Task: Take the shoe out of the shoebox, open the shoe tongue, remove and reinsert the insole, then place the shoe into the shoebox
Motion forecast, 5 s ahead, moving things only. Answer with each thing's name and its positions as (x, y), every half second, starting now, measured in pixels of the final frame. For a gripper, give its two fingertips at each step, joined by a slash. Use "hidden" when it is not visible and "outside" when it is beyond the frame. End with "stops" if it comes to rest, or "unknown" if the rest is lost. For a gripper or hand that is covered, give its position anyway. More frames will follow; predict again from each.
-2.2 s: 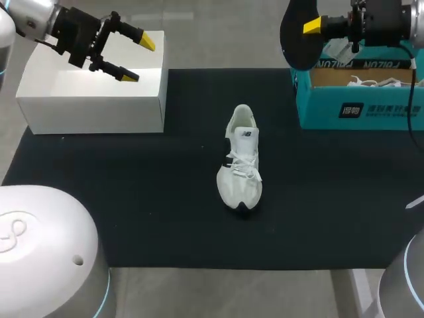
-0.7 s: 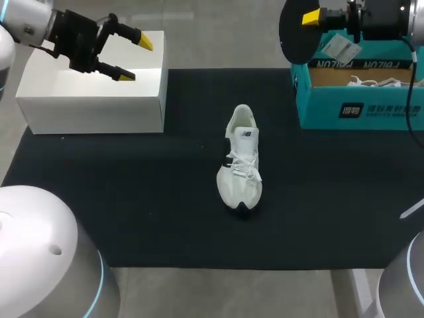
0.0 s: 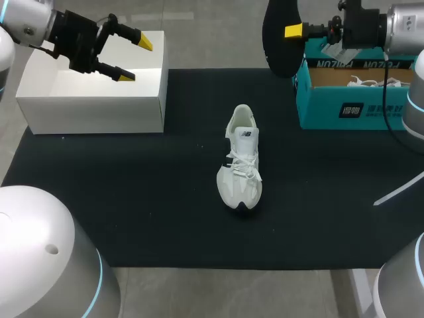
black insole: (284, 18) (271, 25) (260, 37) (249, 50) (245, 64) (243, 77) (242, 91) (243, 103) (244, 114) (244, 113) (241, 125)
robot's right gripper: (285, 34)/(285, 34) (272, 41)/(272, 41) (270, 46)/(270, 47) (254, 66)/(254, 66) (243, 87)/(244, 87) (242, 95)/(243, 94) (243, 106)/(243, 106) (244, 119)/(244, 119) (242, 130)/(243, 130) (244, 114)/(248, 113) (243, 124)/(244, 124)

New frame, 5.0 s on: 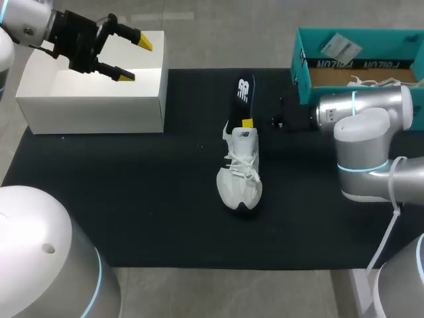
white sneaker: (240, 160) (240, 160) (240, 160) (240, 160) (244, 159) (248, 157) stops
black insole: (241, 125) (242, 130) (242, 130) (238, 147) (242, 148) (246, 148) (246, 155) (248, 164) stops
robot's right gripper: (243, 124)/(244, 124) (242, 127)/(244, 127) (244, 111)/(246, 111) (241, 129)/(241, 130) (240, 130)/(244, 130) (241, 115)/(246, 115) (240, 127)/(241, 127) (241, 137)/(242, 137) (240, 127)/(243, 127) (239, 133)/(240, 133) (235, 127)/(243, 127)

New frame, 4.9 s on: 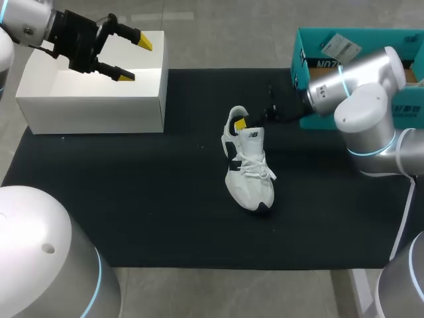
robot's right gripper: (236, 128)/(242, 128) (232, 123)/(245, 122) (237, 116)/(249, 117) (244, 112)/(244, 112) (246, 110)/(247, 110) (235, 118)/(236, 118) (241, 129)/(241, 129) (241, 137)/(241, 137) (242, 135)/(242, 135) (236, 141)/(236, 141) (242, 140)/(243, 140)

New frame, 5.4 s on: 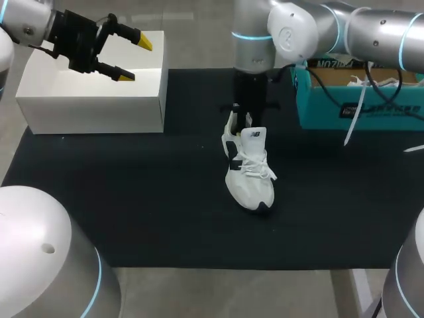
robot's right gripper: (244, 142)/(250, 142) (232, 143)/(261, 140) (231, 144)/(262, 142) (229, 150)/(260, 148) (244, 146)/(251, 145) (250, 148)/(250, 148) (248, 153)/(248, 153) (258, 156)/(259, 156) (254, 155)/(254, 155) (252, 139)/(252, 139) (250, 130)/(250, 129)

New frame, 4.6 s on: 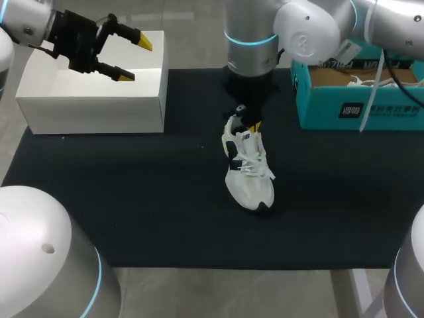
white sneaker: (248, 160) (248, 160) (248, 160) (248, 160) (248, 160) (248, 160) (248, 160) (247, 158) (241, 149) (253, 123) (272, 91)
black insole: (248, 166) (248, 166) (248, 166) (248, 166) (248, 166) (248, 166) (248, 166) (247, 164) (241, 154) hidden hidden
robot's right gripper: (252, 134)/(252, 134) (250, 130)/(250, 130) (252, 131)/(252, 130) (251, 108)/(251, 107) (249, 103)/(249, 93) (243, 118)/(241, 99) (244, 126)/(242, 107) (240, 127)/(238, 112) (238, 123)/(238, 120) (249, 93)/(249, 90) (266, 51)/(265, 47)

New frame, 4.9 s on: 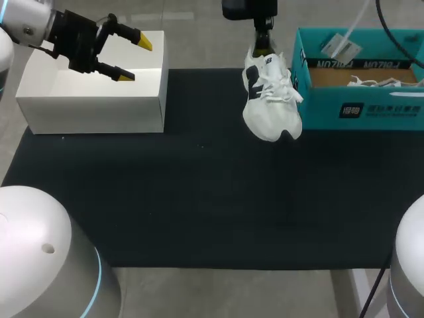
white sneaker: (271, 92) (277, 85) (283, 78) (324, 72) (382, 64) (387, 58) (401, 52) (415, 47) (423, 43) (423, 40) (417, 37)
robot's right gripper: (264, 57)/(263, 54) (268, 40)/(267, 37) (268, 40)/(267, 37) (307, 31)/(306, 27) (364, 29)/(363, 25) (380, 21)/(380, 18) (380, 22)/(380, 18) (402, 18)/(401, 14) outside (423, 9)/(423, 6) outside

